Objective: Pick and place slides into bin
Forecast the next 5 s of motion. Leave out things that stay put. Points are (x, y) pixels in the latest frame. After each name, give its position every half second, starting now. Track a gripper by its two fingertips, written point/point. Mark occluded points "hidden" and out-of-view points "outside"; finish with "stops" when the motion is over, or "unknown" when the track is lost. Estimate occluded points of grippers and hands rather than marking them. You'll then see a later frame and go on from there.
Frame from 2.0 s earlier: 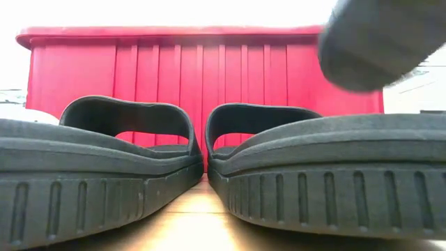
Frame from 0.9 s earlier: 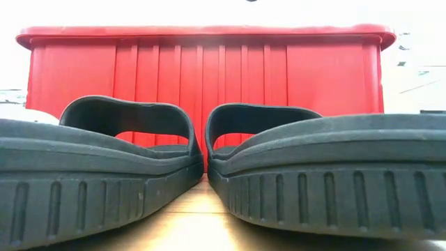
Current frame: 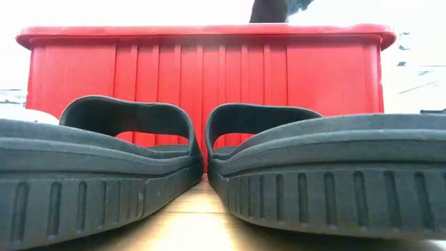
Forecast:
right gripper: (269, 17)/(273, 17) (269, 57)/(273, 57) (268, 84)/(272, 84) (267, 101)/(272, 101) (266, 119)/(272, 119) (266, 125)/(272, 125) (266, 125)/(274, 125) (265, 123)/(276, 123) (264, 118)/(275, 118) (263, 108)/(273, 108) (258, 80)/(268, 80)

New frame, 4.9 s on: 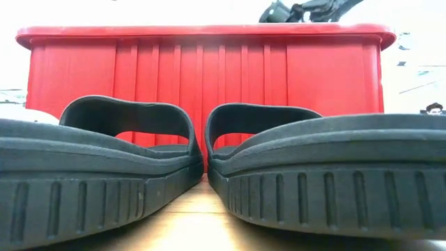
right gripper: (259, 86)/(269, 86) (254, 56)/(262, 56) (243, 28)/(249, 30) outside outside outside outside outside outside (244, 49)/(263, 58) (251, 92)/(268, 109)

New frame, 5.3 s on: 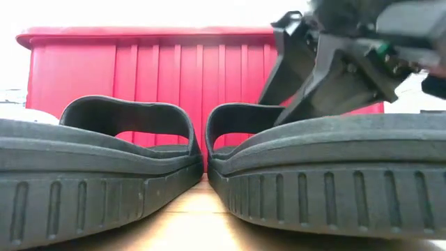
black slide sandal: (329, 170) (329, 150) (329, 129) (328, 106) (324, 78) (301, 55) (244, 21) hidden hidden (226, 7) hidden
right gripper: (255, 115)/(269, 132) (255, 114)/(265, 126) (254, 112)/(260, 120) (256, 98)/(260, 102) (258, 62)/(262, 65) (251, 13)/(255, 15) outside outside outside outside outside

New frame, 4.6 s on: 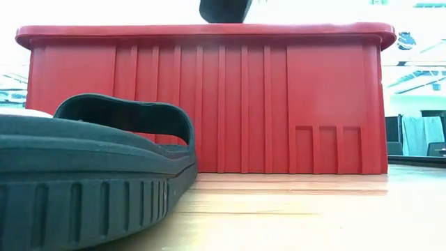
right gripper: outside outside (233, 70)/(238, 70) (233, 100)/(237, 100) (234, 107)/(238, 107) (243, 118)/(247, 118) (249, 125)/(254, 125) (251, 128)/(256, 128) stops

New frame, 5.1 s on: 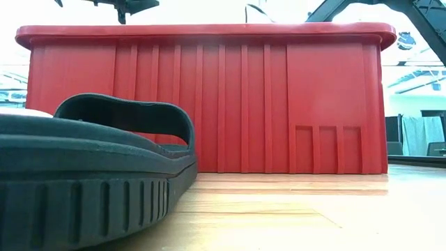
right gripper: (249, 129)/(257, 129) (249, 128)/(258, 128) (247, 119)/(256, 119) (245, 108)/(254, 108) (238, 86)/(247, 86) (232, 69)/(240, 69) (227, 57)/(234, 57) (221, 43)/(227, 43) (214, 24)/(219, 28) (212, 9)/(217, 17) (214, 3)/(217, 11)

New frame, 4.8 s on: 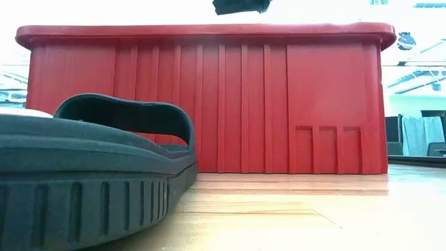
black slide sandal: (89, 173) (89, 173) (89, 173) (89, 173) (90, 167) (90, 162) (91, 156) (91, 163) (88, 123) (85, 71) (108, 28)
left gripper: outside outside outside (150, 8)/(148, 1) (153, 46)/(149, 44) (156, 84)/(151, 87) (160, 121)/(153, 130) (161, 121)/(157, 128) (153, 93)/(149, 99) (144, 59)/(139, 63) (144, 8)/(139, 11)

